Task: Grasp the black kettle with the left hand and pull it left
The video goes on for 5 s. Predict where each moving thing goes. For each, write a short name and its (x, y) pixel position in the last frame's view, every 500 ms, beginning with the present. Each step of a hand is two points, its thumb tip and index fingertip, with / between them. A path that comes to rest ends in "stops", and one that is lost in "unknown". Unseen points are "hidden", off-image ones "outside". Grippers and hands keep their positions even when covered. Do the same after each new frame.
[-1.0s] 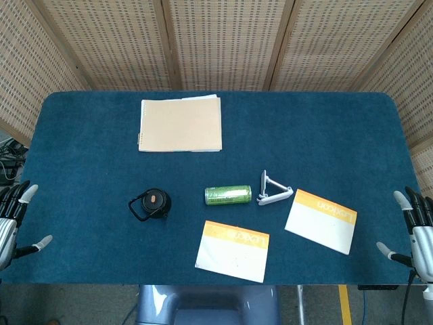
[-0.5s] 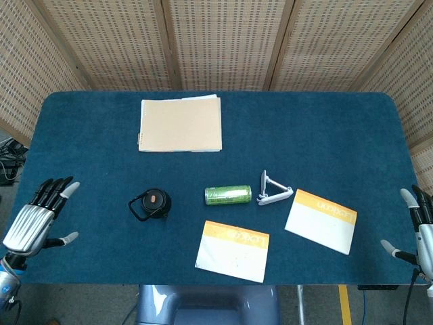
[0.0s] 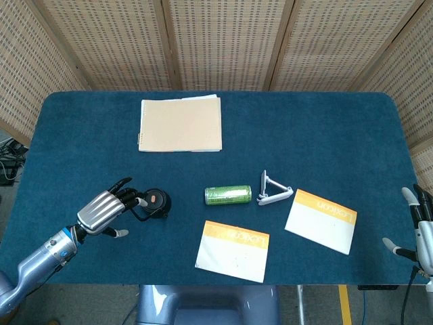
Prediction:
black kettle: (153, 204) (154, 204) (154, 204) (154, 204) (153, 207) (152, 207) (148, 209) (139, 218) (134, 228) (134, 233) (126, 230)
left robot hand: (127, 232)/(146, 204) (129, 236)/(145, 211) (127, 238)/(143, 217) (127, 236)/(143, 217) (127, 237)/(139, 221) (126, 239)/(135, 226) (125, 238)/(129, 227) (126, 236)/(119, 227) (135, 241)/(115, 230) (139, 237)/(113, 234) (128, 218)/(110, 230)

